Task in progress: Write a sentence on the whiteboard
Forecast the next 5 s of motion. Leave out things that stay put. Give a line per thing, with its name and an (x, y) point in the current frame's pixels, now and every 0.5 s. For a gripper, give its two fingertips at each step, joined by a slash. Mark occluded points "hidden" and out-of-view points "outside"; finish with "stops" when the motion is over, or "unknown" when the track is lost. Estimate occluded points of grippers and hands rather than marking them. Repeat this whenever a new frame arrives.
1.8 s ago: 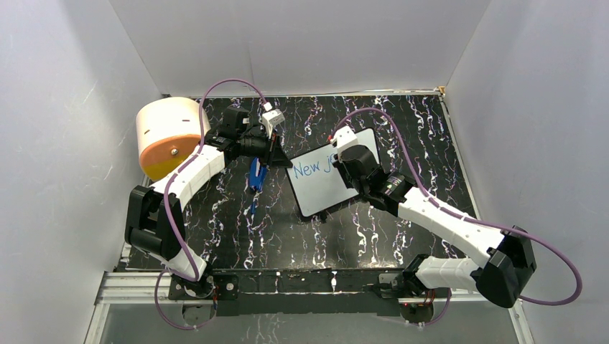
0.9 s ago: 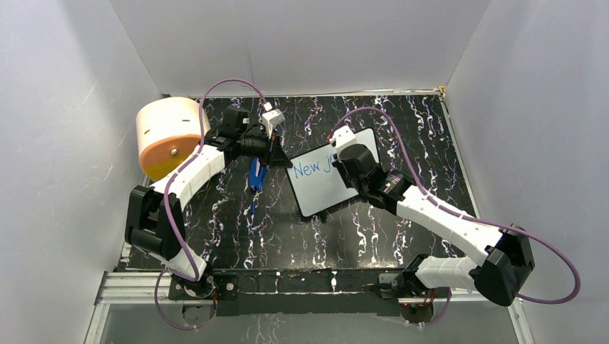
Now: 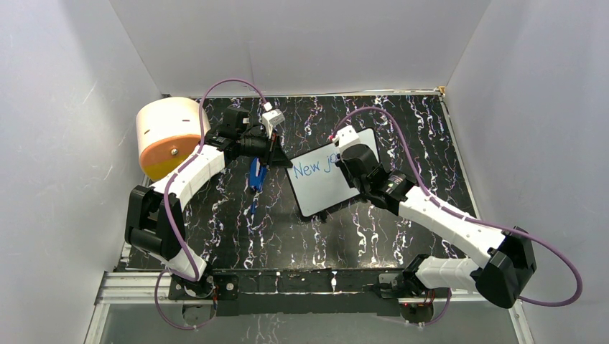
robot's right gripper: (350, 168)/(353, 166) (349, 163)/(352, 162) (349, 168)/(352, 166) (349, 176)/(351, 174) (347, 181)/(350, 179) (353, 173)/(356, 172) (355, 166)/(358, 164) (354, 164)/(357, 163) stops

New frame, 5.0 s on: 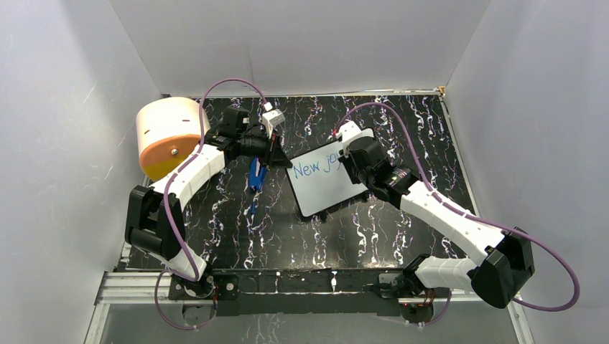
white marker pen: (342, 159) (343, 162) (343, 163) (347, 162) (350, 161) (351, 159) (352, 157) (353, 155) (356, 153) stops
robot's right gripper: (351, 166)/(353, 165) (354, 170)/(357, 168) (353, 173)/(356, 171) (352, 171)/(355, 169) (358, 167)/(361, 165) (367, 166)/(370, 164) (365, 165)/(368, 164) (363, 162)/(366, 161) (366, 161)/(369, 160) stops

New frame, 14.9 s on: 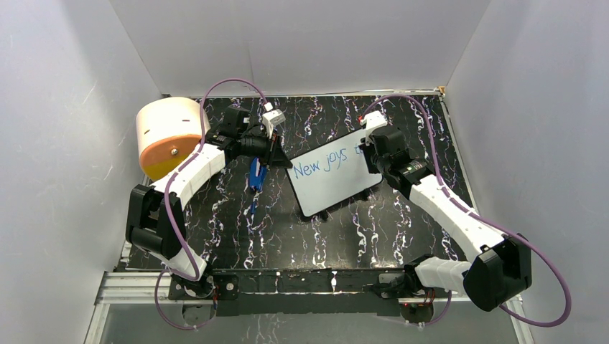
white marker pen: (363, 147) (365, 150) (361, 159) (347, 177) (341, 187) (341, 190) (344, 191) (343, 190) (342, 188) hidden (344, 188)
robot's right gripper: (368, 158)/(371, 157) (368, 158)/(371, 157) (364, 167)/(367, 166) (348, 185)/(351, 184) (341, 195)/(344, 194) (340, 197)/(343, 196) (346, 197)/(349, 196) (345, 196)/(348, 195) (345, 199)/(348, 198) (365, 193)/(368, 192) (354, 192)/(357, 191)

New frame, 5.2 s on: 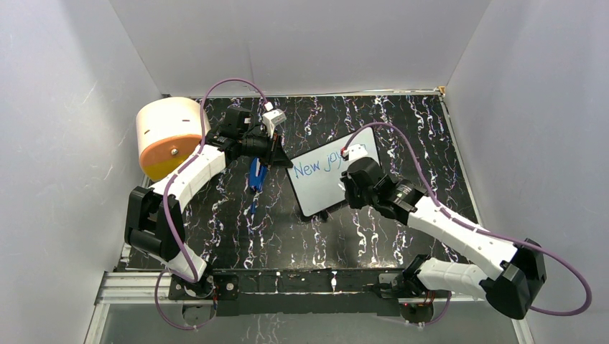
white marker pen: (344, 188) (339, 191) (332, 191) (324, 191) hidden hidden hidden hidden hidden hidden hidden
robot's right gripper: (346, 195)/(349, 194) (340, 200)/(343, 199) (335, 202)/(338, 200) (328, 205)/(331, 204) (323, 206)/(326, 205) stops

